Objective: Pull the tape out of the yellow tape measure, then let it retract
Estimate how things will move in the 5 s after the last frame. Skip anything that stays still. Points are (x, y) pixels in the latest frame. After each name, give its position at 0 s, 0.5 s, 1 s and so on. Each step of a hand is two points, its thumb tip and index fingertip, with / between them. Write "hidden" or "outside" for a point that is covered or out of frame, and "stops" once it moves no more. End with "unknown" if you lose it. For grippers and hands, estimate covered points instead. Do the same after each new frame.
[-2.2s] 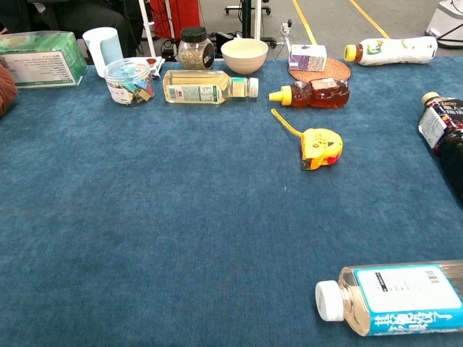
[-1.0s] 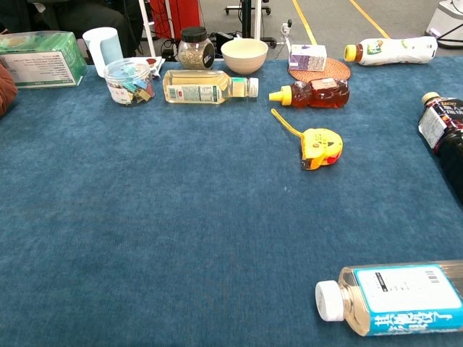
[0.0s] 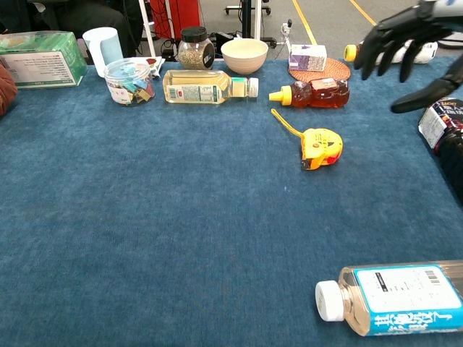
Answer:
right robot hand: (393, 108)/(364, 77) (320, 124)/(300, 93) (289, 146)/(274, 115) (288, 162)/(277, 135) (307, 160)/(299, 136) (323, 160)/(316, 135) (319, 159)/(317, 135) (324, 161)/(322, 135) (330, 164)/(327, 136) (330, 166)/(330, 137) (324, 163)/(324, 133)

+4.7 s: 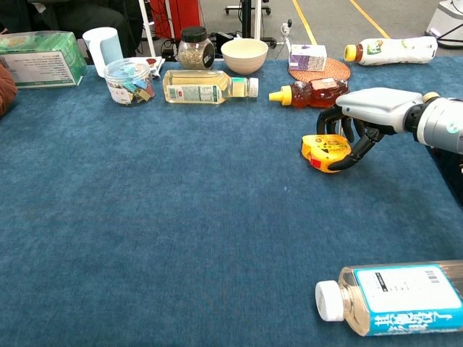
yellow tape measure: (327, 153) (317, 145) (304, 133) (288, 120) (277, 121) (275, 116) (272, 114) (268, 112) (265, 110) (266, 108) (270, 103)
left robot hand: outside outside outside (116, 74)/(119, 76) (186, 72)/(172, 84) (193, 87)/(196, 83) (202, 97)/(216, 84) (218, 99)/(231, 86) (232, 98)/(244, 85) (238, 97)/(250, 84) (237, 97)/(246, 81)
right robot hand: (329, 167)/(331, 137) (321, 160)/(320, 130) (311, 151)/(307, 118) (296, 140)/(291, 103) (282, 140)/(281, 101) (280, 135)/(279, 98) (277, 132)/(277, 95) (272, 130)/(273, 93) (269, 128)/(270, 92) (269, 125)/(272, 89) (273, 119)/(276, 85)

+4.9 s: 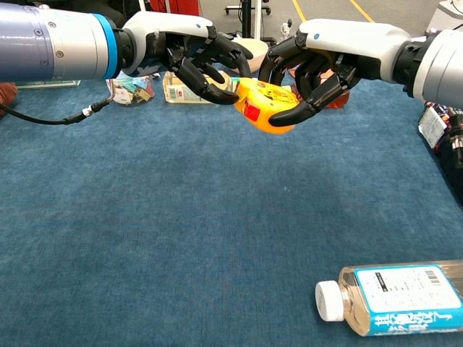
yellow tape measure: (268, 104) (277, 101) (286, 97) (291, 90) (298, 85) (310, 86) (326, 88) (341, 91) (351, 96) (356, 101) (359, 106)
left robot hand: (237, 98)/(247, 81) (238, 93)/(243, 81) (238, 88)/(239, 80) (239, 82)/(236, 74) (242, 67)/(238, 60) (240, 53)/(234, 46) (205, 54)/(199, 47) (164, 54)/(159, 46) (109, 52)/(104, 44) (51, 52)/(46, 44) (6, 47)/(2, 39)
right robot hand: (271, 121)/(273, 86) (281, 115)/(283, 84) (290, 109)/(292, 80) (295, 101)/(298, 73) (302, 94)/(306, 69) (316, 96)/(318, 70) (332, 98)/(334, 72) (347, 101)/(348, 75) (357, 107)/(357, 80) (361, 111)/(361, 84) (365, 117)/(364, 89)

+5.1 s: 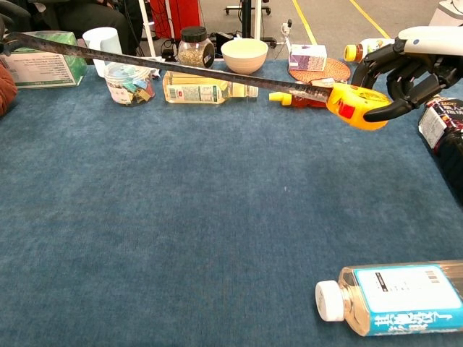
yellow tape measure: (360, 106) (359, 105) (349, 105) (345, 104) (346, 112) (347, 131) (342, 151) (334, 162) stops
left robot hand: (3, 48)/(0, 39) (49, 49)/(43, 41) (135, 65)/(130, 56) (186, 80)/(200, 45) (156, 63)/(175, 18) (88, 60)/(91, 24) (31, 60)/(21, 31) (10, 58)/(1, 29) outside outside outside
right robot hand: (365, 117)/(365, 90) (365, 116)/(364, 88) (354, 116)/(355, 89) (349, 115)/(351, 88) (350, 123)/(351, 96) (352, 143)/(348, 113) (357, 154)/(348, 122) (384, 132)/(377, 104) (437, 95)/(439, 76) outside outside

